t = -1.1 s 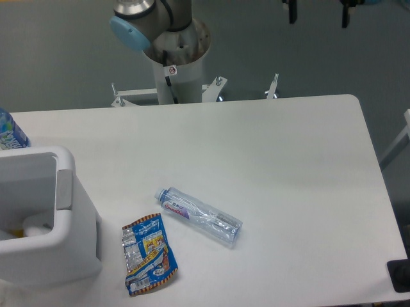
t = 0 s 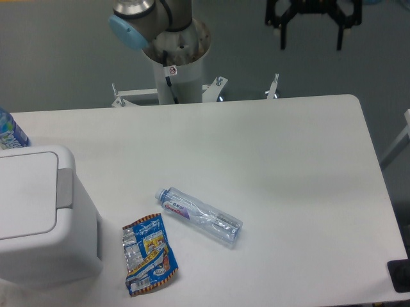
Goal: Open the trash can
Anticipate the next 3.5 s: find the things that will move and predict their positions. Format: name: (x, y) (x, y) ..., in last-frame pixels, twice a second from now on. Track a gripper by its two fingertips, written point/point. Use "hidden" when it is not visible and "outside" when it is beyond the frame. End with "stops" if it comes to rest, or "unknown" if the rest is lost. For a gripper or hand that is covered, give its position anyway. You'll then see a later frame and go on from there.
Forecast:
gripper: (338, 47)/(287, 47) (302, 85)/(248, 89) (230, 148)/(176, 149) (176, 183)/(120, 183) (139, 188)/(85, 183) (131, 189)/(78, 184) (124, 193)/(73, 188) (122, 194)/(71, 189)

